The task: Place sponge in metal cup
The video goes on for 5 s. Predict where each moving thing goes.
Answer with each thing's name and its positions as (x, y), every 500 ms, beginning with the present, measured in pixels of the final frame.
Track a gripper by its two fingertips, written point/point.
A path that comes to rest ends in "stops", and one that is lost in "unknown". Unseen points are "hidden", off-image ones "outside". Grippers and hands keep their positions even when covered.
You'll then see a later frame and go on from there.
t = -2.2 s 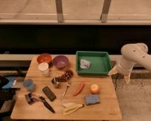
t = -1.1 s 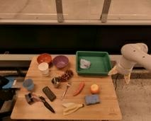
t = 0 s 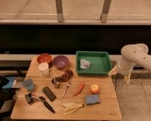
blue sponge: (92, 100) (92, 100) (92, 100) (92, 100) (92, 100) (92, 100) (92, 100) (92, 100) (92, 100) (91, 100) (89, 98)
robot's right gripper: (111, 75)/(129, 82) (109, 78)/(128, 85) (101, 88)/(120, 93) (88, 96)/(107, 97) (87, 97)/(106, 98) (89, 97)/(107, 99) (91, 93)/(109, 95) (91, 93)/(107, 96) (88, 96)/(104, 98) (91, 98)/(101, 99) (95, 97)/(96, 97)

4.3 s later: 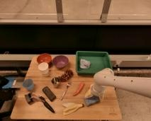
blue sponge: (92, 100) (90, 99) (87, 97) (83, 90) (78, 82) (74, 80) (69, 79) (67, 78) (61, 78) (58, 79) (56, 80)
robot's right gripper: (89, 97)/(102, 100) (94, 97)/(98, 98) (94, 95)/(95, 95) (92, 88)/(94, 89) (86, 79)/(87, 79) (80, 74)/(81, 74) (75, 74)/(76, 74) (75, 74)/(76, 74) (68, 72)/(69, 72) (64, 73)/(65, 73) (58, 73)/(59, 73)

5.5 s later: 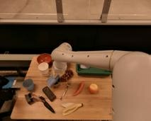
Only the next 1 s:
blue sponge: (54, 81) (55, 80) (57, 79)
robot's right gripper: (58, 76)/(61, 75) (55, 76)/(67, 74) (56, 75)/(70, 73)

